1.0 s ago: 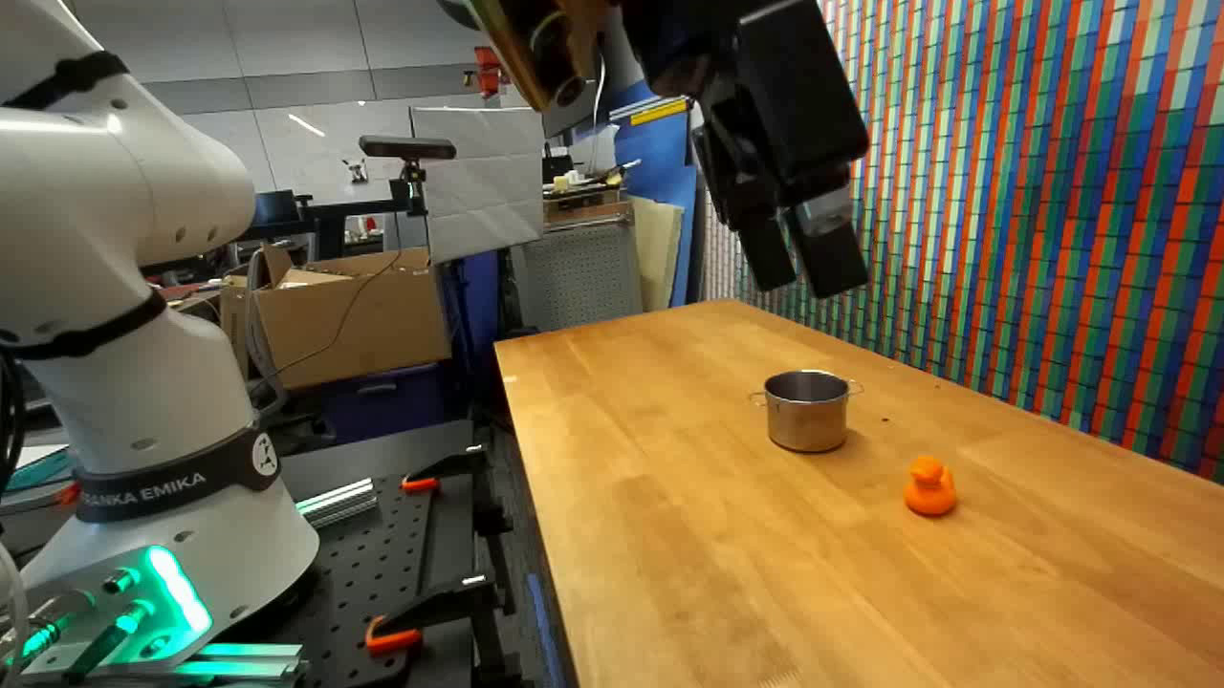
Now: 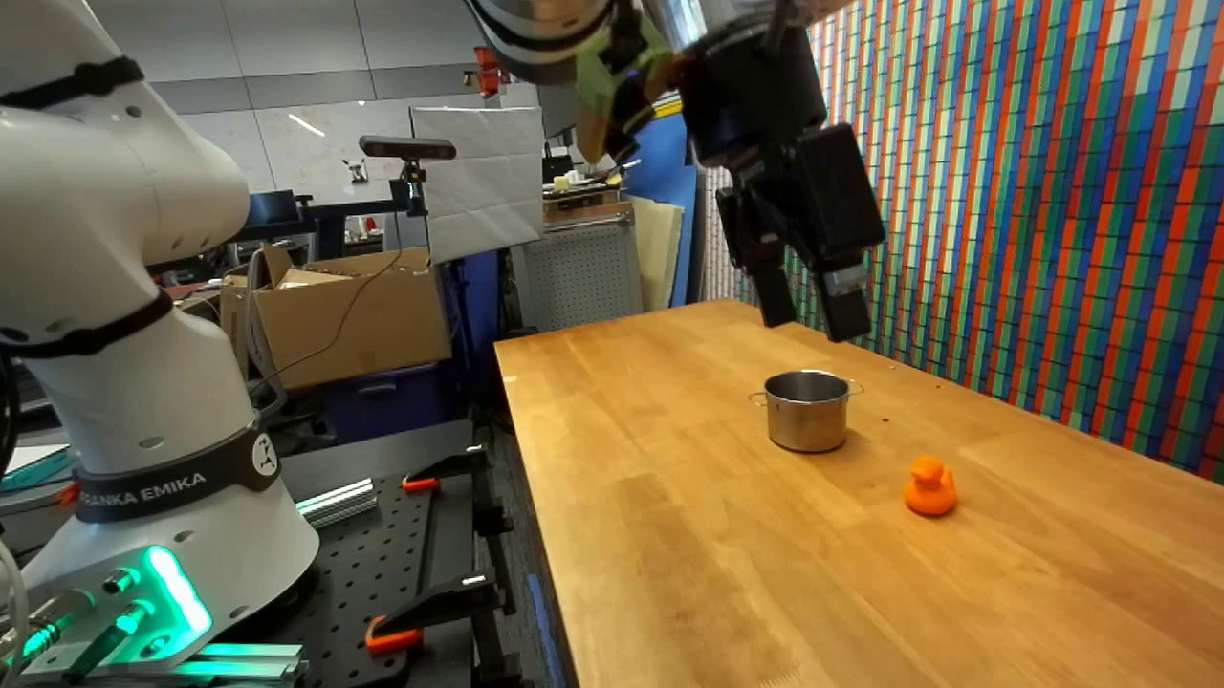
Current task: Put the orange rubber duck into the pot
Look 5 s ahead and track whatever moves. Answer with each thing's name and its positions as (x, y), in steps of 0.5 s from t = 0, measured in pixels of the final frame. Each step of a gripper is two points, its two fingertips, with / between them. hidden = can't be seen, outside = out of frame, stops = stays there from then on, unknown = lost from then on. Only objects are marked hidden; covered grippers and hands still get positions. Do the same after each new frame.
orange rubber duck: (930, 487) (930, 487) (930, 487) (911, 472) (884, 439) (856, 403) (828, 367) (808, 369) hidden hidden hidden
gripper: (851, 338)/(784, 327) (916, 433)/(840, 405) (957, 491)/(883, 454) (932, 499)/(895, 477) (918, 466)/(887, 448) (870, 413)/(844, 396) (843, 394)/(819, 377) (823, 387)/(799, 369) (842, 381)/(791, 345) (877, 347)/(814, 319) (899, 307)/(828, 287)

